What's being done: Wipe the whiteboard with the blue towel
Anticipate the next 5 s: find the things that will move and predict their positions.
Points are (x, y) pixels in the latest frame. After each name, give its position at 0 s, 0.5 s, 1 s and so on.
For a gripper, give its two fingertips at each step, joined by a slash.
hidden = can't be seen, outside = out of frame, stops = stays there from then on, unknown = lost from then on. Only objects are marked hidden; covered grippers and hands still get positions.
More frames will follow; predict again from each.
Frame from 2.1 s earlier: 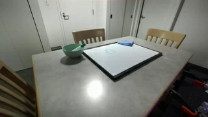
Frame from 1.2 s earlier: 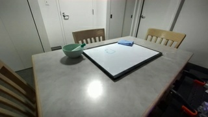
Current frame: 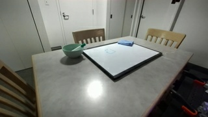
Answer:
gripper: (173, 3)/(177, 2) (163, 11)/(166, 9) (156, 13)/(158, 12) (151, 15)/(153, 14) (150, 15)/(152, 15) (141, 25)/(144, 26) (133, 31)/(135, 33) (131, 38)/(132, 40) (128, 41)/(129, 43) (127, 41)/(128, 44) (129, 42)/(130, 45)

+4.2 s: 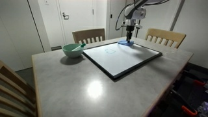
blue towel: (126, 43) (126, 43) (126, 43) (126, 43) (126, 42) (124, 43) (120, 44) (116, 45) (111, 47) (104, 49) (99, 50)
gripper: (127, 41)/(128, 43) (128, 41)/(129, 44) (129, 42)/(130, 45) (129, 43)/(129, 44) (129, 43)/(129, 44) (128, 44)/(128, 45) (125, 45)/(125, 45) (119, 46)/(119, 46) (115, 47)/(115, 47) (107, 51)/(106, 51) (102, 52)/(102, 52)

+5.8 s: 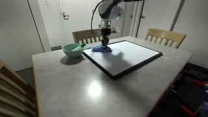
blue towel: (102, 49) (108, 47) (109, 47) (104, 49) (98, 51) (99, 52) (102, 52) (104, 52) (108, 51) (113, 50) (115, 49)
gripper: (105, 50)/(105, 51) (112, 49)/(111, 49) (113, 48)/(113, 49) (108, 50)/(108, 50) (101, 52)/(101, 53) (103, 53)/(102, 53) (107, 54)/(106, 54) (107, 54)/(107, 54) (115, 52)/(115, 52) (121, 50)/(121, 51) (117, 51)/(117, 51)

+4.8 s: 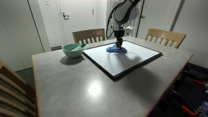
blue towel: (116, 49) (113, 49) (110, 49) (108, 49) (110, 48) (106, 50) (104, 49) (104, 48) (107, 47) (109, 46) (112, 47)
gripper: (120, 51)/(119, 51) (113, 52)/(112, 52) (110, 51)/(110, 52) (111, 50)/(111, 51) (114, 49)/(114, 50) (109, 51)/(109, 51) (108, 50)/(107, 50) (107, 49)/(106, 50) (111, 47)/(111, 48) (111, 47)/(111, 48) (105, 50)/(105, 51)

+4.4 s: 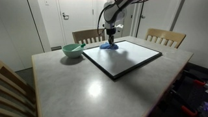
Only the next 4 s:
blue towel: (109, 46) (112, 47) (115, 48) (119, 48) (126, 45) (127, 40) (130, 42) (131, 43) (131, 44)
gripper: (112, 47)/(112, 48) (105, 50)/(104, 50) (112, 51)/(111, 51) (123, 49)/(123, 49) (129, 46)/(129, 46) (130, 41)/(130, 41) (132, 42)/(132, 42) (134, 44)/(134, 44) (137, 31)/(136, 32)

